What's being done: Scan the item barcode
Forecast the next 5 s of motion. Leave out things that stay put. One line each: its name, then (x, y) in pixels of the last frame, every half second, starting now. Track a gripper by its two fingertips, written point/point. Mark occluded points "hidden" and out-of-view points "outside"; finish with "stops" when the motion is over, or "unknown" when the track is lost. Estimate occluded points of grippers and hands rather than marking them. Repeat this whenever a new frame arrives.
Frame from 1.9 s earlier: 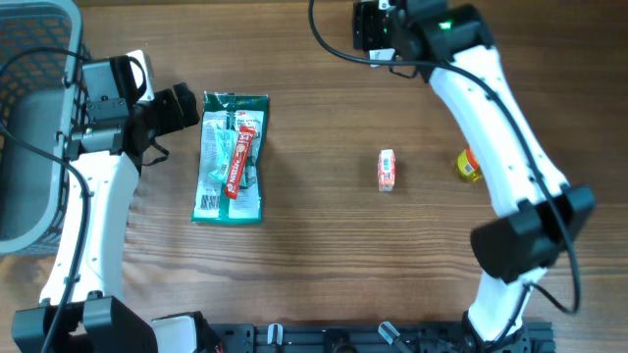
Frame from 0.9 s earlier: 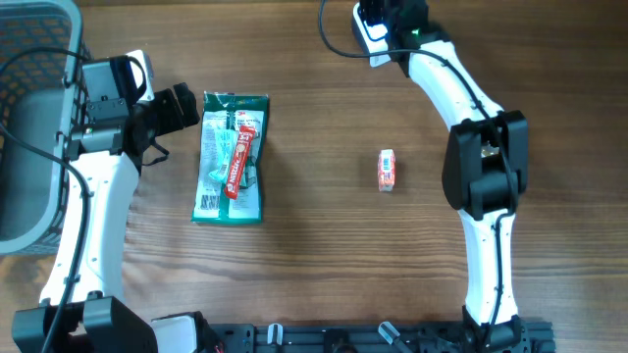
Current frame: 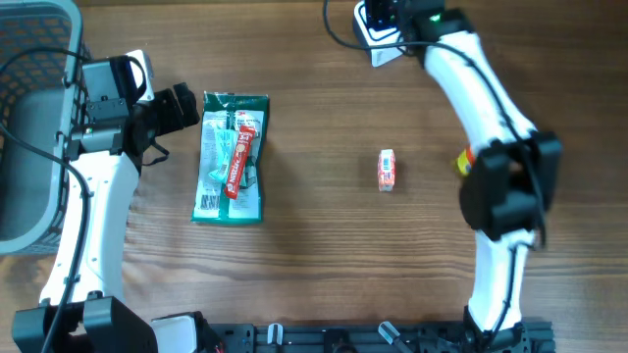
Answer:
small jar with green lid: hidden (417, 126) (416, 148) (424, 138) stops
small pink tissue pack: (387, 170) (387, 170) (387, 168) (387, 168) (387, 168) (387, 168) (387, 168) (381, 169) (367, 174) stops
robot's right gripper: (370, 2)/outside (398, 130)/(430, 127) (400, 152)/(431, 151) (405, 142)/(436, 142) (410, 137)/(440, 138) (407, 124)/(447, 125) (387, 141)/(415, 143) (373, 162)/(397, 163) (359, 167)/(382, 168) (348, 165)/(390, 165) (365, 160)/(384, 160)

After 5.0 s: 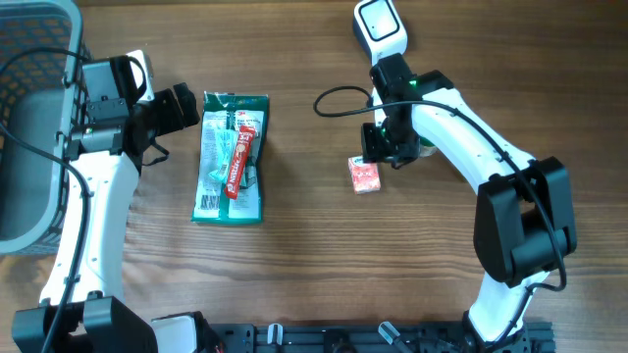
small pink tissue pack: (364, 175) (364, 175) (364, 175) (364, 175) (364, 175) (361, 176) (358, 179) (330, 181) (314, 184) (322, 185) (334, 185)
robot's right gripper: (365, 160)/(384, 160) (371, 174)/(385, 173) (371, 172)/(384, 172) (371, 168)/(383, 168) (369, 163)/(385, 163) (370, 175)/(379, 175) (373, 176)/(374, 176) (325, 173)/(325, 173) (326, 181)/(325, 181) (325, 181)/(325, 181) (337, 182)/(337, 182)

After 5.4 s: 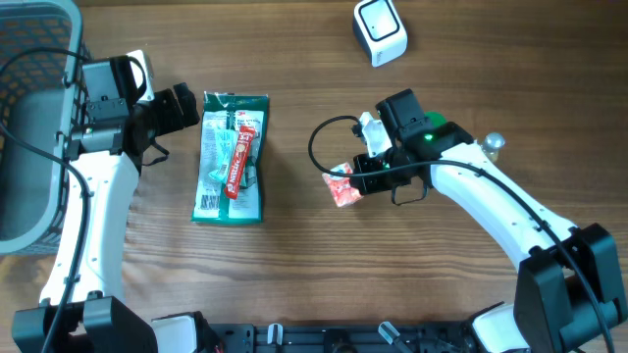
small pink tissue pack: (342, 184) (358, 169) hidden hidden (386, 14) hidden hidden (407, 176) stops
robot's right gripper: (353, 183)/(353, 183) (376, 115)/(376, 115) (403, 22)/(403, 22) (382, 10)/(382, 10) (385, 17)/(385, 17) (391, 10)/(391, 10) (397, 154)/(398, 154) (374, 168)/(400, 165) (259, 149)/(292, 145) (227, 186)/(242, 186) (226, 181)/(238, 183)

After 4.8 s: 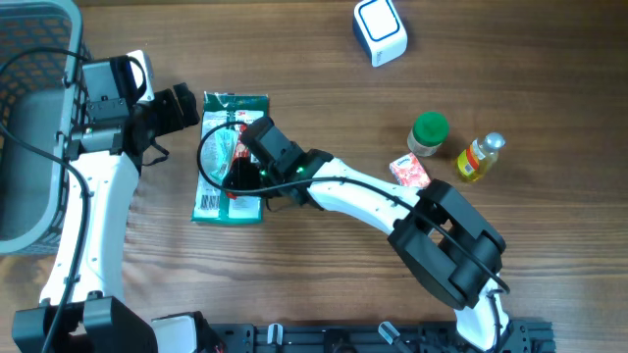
red Nescafe stick sachet: (239, 162) (242, 166) (244, 170) (256, 171) (303, 155) (339, 148) (351, 153) (353, 158) stops
robot's right gripper: (225, 184)/(238, 185) (227, 182)/(239, 184) (230, 187)/(244, 189) (248, 181)/(248, 181) (325, 169)/(325, 169) (356, 147)/(356, 147) (360, 155)/(360, 155) (343, 173)/(355, 170) (350, 167)/(363, 167) (347, 179)/(359, 179) (361, 182)/(375, 180)

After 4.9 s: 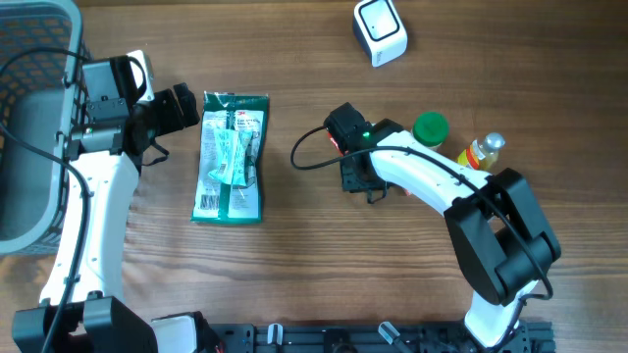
red Nescafe stick sachet: (350, 160) (352, 159) (352, 158) (351, 158) (352, 160) (352, 164) (352, 166) (353, 164) (328, 151) (304, 140) (289, 129)
robot's left gripper: (143, 113)/(190, 100) (143, 113)/(190, 100) (143, 113)/(190, 100) (143, 113)/(190, 100) (143, 113)/(190, 100) (143, 113)/(190, 99) (143, 113)/(190, 100) (143, 113)/(190, 100) (143, 113)/(190, 100) (221, 117)/(254, 102) (285, 112)/(292, 110)
robot's right gripper: (360, 182)/(373, 181) (356, 177)/(377, 174) (365, 177)/(383, 175) (360, 174)/(370, 173) (360, 176)/(374, 174) (360, 183)/(374, 180) (353, 185)/(370, 181) (356, 186)/(366, 183) (339, 170)/(340, 170) (316, 175)/(316, 175) (298, 158)/(299, 158)

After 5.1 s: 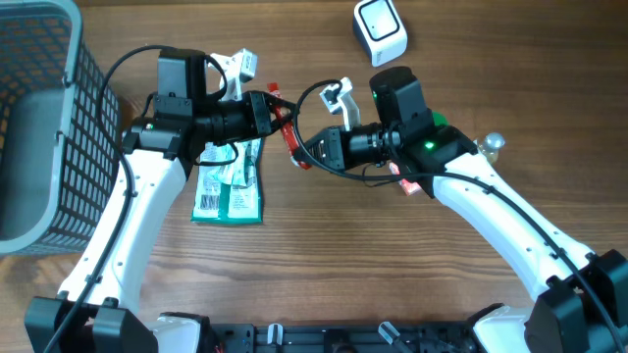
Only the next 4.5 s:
red Nescafe stick sachet: (289, 126) (286, 120) (281, 118) (268, 136) (252, 167) (251, 170) (251, 168) (252, 163) (290, 168) (302, 182)
robot's left gripper: (285, 111)/(292, 109) (292, 105)/(302, 102) (303, 104)/(303, 104) (272, 122)/(272, 122) (253, 156)/(253, 156) (252, 162)/(252, 162) (252, 162)/(252, 162) (244, 163)/(259, 147) (190, 126)/(215, 87) (151, 115)/(187, 91)
robot's right gripper: (296, 155)/(297, 155) (293, 150)/(294, 150) (283, 152)/(285, 151) (285, 157)/(297, 151) (272, 185)/(289, 163) (260, 194)/(275, 169) (254, 198)/(269, 171) (265, 188)/(266, 188) (301, 188)/(302, 187) (319, 206)/(319, 206)

